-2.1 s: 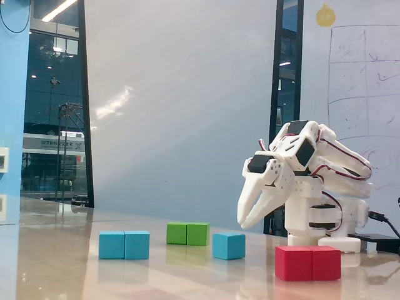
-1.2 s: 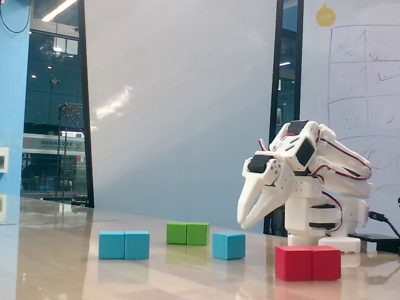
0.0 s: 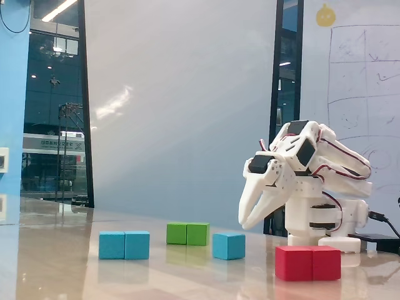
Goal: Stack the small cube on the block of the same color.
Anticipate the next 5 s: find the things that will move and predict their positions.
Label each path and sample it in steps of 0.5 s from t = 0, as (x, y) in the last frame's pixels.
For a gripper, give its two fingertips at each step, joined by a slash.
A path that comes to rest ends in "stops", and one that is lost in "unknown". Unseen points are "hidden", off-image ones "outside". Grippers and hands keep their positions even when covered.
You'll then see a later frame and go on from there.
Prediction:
small blue cube: (229, 246) (229, 246) (229, 246) (229, 246) (229, 246) (229, 246) (229, 246) (229, 246) (232, 246) (220, 219) (185, 203)
gripper: (244, 227)/(244, 227) (240, 178)/(240, 178) (238, 209)/(238, 209) (241, 223)/(231, 220) (246, 230)/(220, 226) (244, 245)/(220, 244) (233, 245)/(207, 243) (241, 248)/(217, 247) (242, 249)/(227, 249) (230, 233)/(214, 231) (192, 189)/(176, 184)

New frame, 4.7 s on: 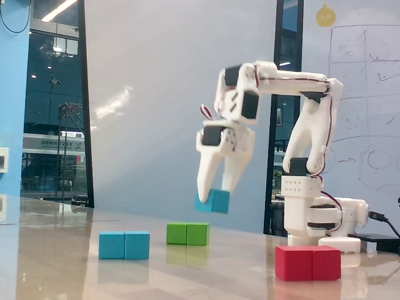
small blue cube: (212, 201) (166, 204) (130, 207) (133, 208) (136, 211) (135, 219) stops
gripper: (221, 208)/(206, 205) (167, 192)/(149, 186) (138, 212)/(119, 208) (145, 213)/(125, 210) (142, 214)/(123, 210) (144, 223)/(124, 220) (145, 226)/(126, 224) (152, 233)/(103, 230) (148, 231)/(97, 227) (142, 226)/(93, 221) (149, 212)/(115, 207)

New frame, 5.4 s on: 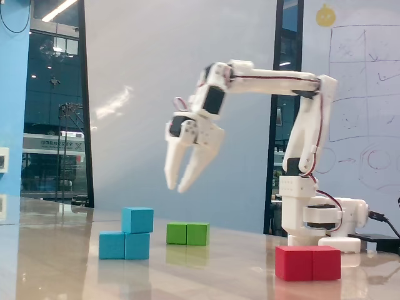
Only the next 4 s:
gripper: (176, 192)/(172, 190) (239, 212)/(236, 210) (248, 232)/(245, 229) (242, 232)/(239, 229) (244, 229)/(240, 225) (244, 229)/(240, 225) (244, 228)/(244, 227) stops

